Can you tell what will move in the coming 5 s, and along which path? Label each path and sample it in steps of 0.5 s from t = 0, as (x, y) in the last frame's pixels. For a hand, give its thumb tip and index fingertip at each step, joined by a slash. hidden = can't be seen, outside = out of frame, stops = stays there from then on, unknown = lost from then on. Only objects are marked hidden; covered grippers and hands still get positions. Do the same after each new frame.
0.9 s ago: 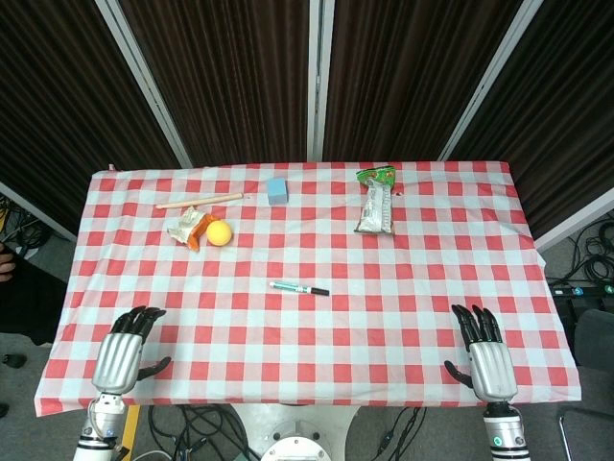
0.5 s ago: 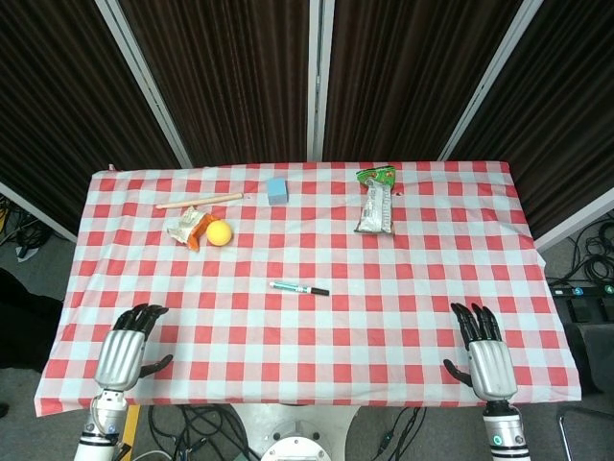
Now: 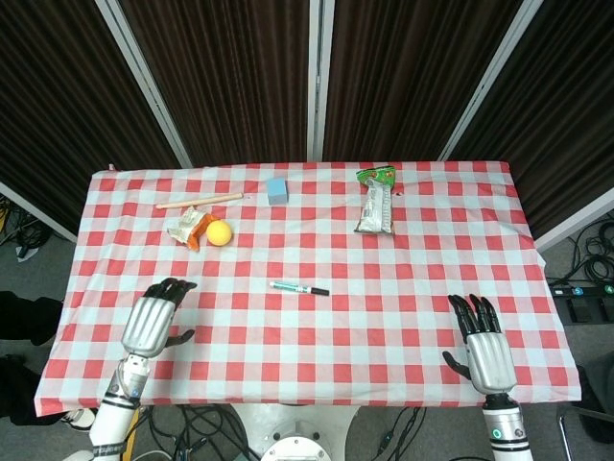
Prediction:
white and green marker pen: (296, 288) (296, 288) (296, 288) (296, 288) (296, 288) (296, 290) (298, 288) (313, 290) (320, 288) stops
black marker cap: (320, 292) (320, 292) (320, 292) (320, 292) (320, 292) (320, 292) (322, 286) (339, 287) (347, 286) stops
left robot hand: (193, 331)/(197, 285) (244, 301)/(253, 269) (278, 301)/(290, 274) (284, 299)/(295, 279) (286, 297)/(294, 282) (286, 297)/(293, 284) (287, 295)/(293, 283) (299, 298)/(307, 285) (307, 296)/(316, 281) stops
right robot hand: (444, 352)/(449, 296) (435, 351)/(436, 294) (436, 349)/(437, 293) (434, 348)/(436, 291) (434, 348)/(436, 292) (435, 348)/(437, 292) (432, 347)/(434, 291) (419, 321)/(414, 280) (387, 299)/(378, 273) (366, 295)/(357, 277) (354, 293)/(345, 281)

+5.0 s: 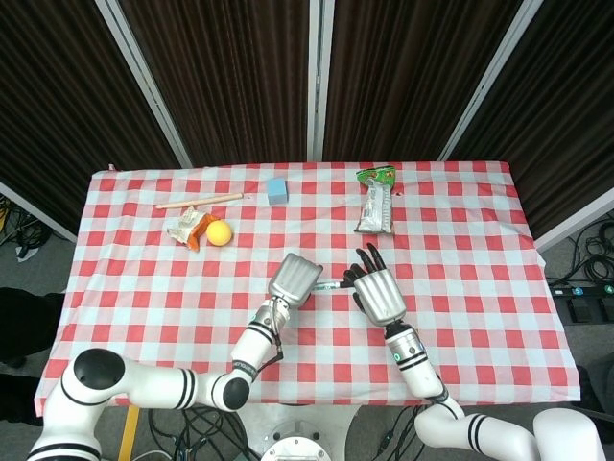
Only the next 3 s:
white and green marker pen: (322, 286) (323, 288) (323, 289) (322, 291) (319, 291) (302, 289) (290, 295)
left robot hand: (310, 294)/(318, 280) (312, 296)/(319, 282) (313, 297)/(319, 283) (313, 298)/(319, 284) (310, 299)/(317, 285) (291, 297)/(297, 282) (279, 303)/(288, 280)
right robot hand: (354, 293)/(345, 281) (351, 293)/(344, 284) (348, 293)/(342, 283) (346, 292)/(342, 283) (349, 291)/(344, 282) (368, 289)/(365, 281) (375, 295)/(369, 286)

